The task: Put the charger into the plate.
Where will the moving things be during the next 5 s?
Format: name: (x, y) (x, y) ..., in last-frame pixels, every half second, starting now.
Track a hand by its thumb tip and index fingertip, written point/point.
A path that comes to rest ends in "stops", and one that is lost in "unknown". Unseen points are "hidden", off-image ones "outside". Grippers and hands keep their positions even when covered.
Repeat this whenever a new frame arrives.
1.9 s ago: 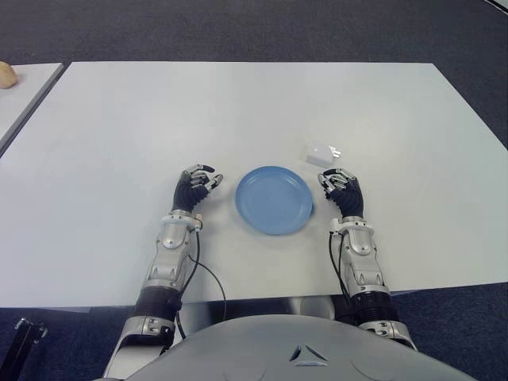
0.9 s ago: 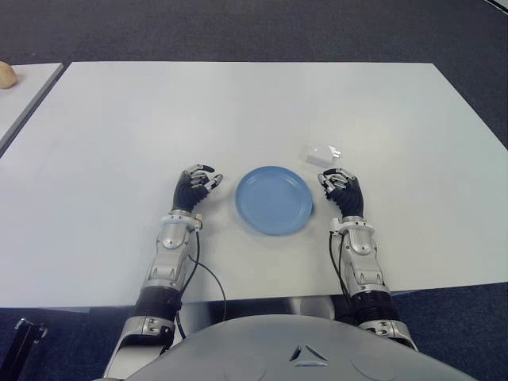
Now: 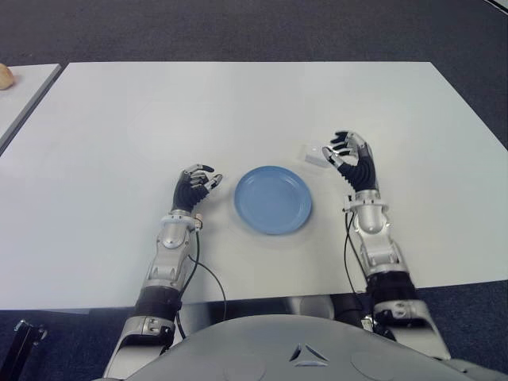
white charger: (321, 156) (321, 156) (321, 156) (321, 156) (321, 156) (322, 156) (327, 156) (332, 157) stops
right robot hand: (324, 148)/(336, 133) (319, 133)/(333, 114) (312, 129)/(327, 110) (302, 143)/(316, 126) (298, 153)/(310, 139) (301, 156)/(312, 141) (308, 155)/(319, 141) (316, 155)/(331, 141) (319, 158)/(339, 141) (322, 161)/(348, 142) (322, 163)/(351, 141)

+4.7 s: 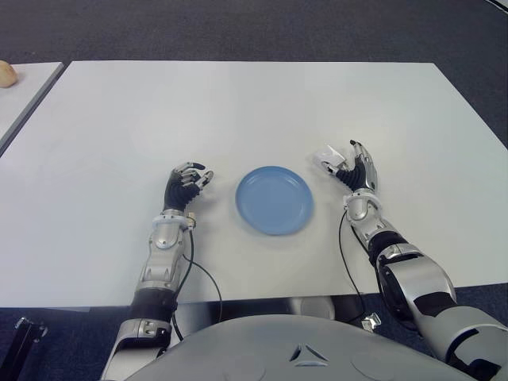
right robot hand: (323, 163)/(351, 142) (322, 163)/(350, 142) (318, 163)/(342, 143) (314, 162)/(335, 144) (315, 165)/(332, 145) (316, 166)/(332, 145) (316, 167)/(333, 145) (317, 167)/(334, 146) stops

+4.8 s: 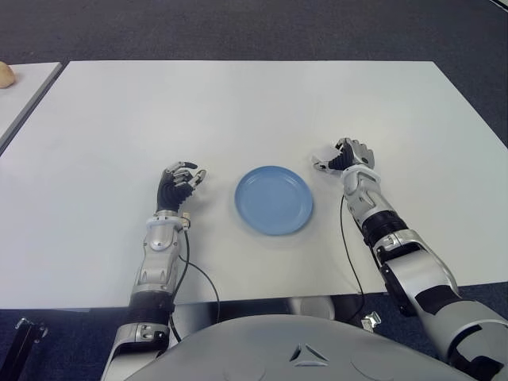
white charger: (328, 155) (326, 147) (321, 137) (316, 128) (287, 146) (271, 176) (270, 212) stops
right robot hand: (314, 165)/(337, 146) (312, 156)/(336, 138) (306, 148)/(331, 127) (299, 141)/(327, 115) (273, 161)/(293, 130) (263, 186)/(273, 154) (256, 194)/(264, 176) (256, 198)/(262, 179) (256, 198)/(257, 167) (263, 184)/(272, 149) (270, 170)/(286, 130)

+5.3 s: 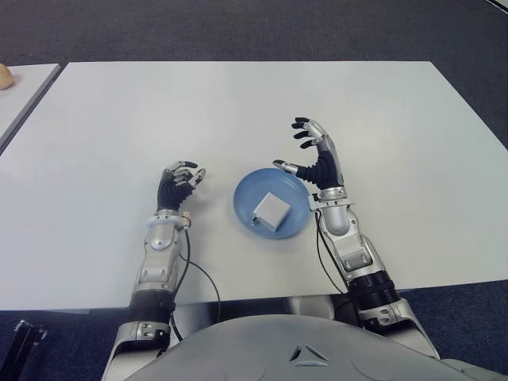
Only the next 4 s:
right robot hand: (275, 162)/(295, 119) (298, 155)/(322, 121) (313, 155)/(334, 130) (313, 165)/(325, 148) (309, 173)/(319, 159) (307, 178)/(316, 166) (309, 179)/(317, 169) (313, 179)/(320, 171) (315, 178)/(322, 171)

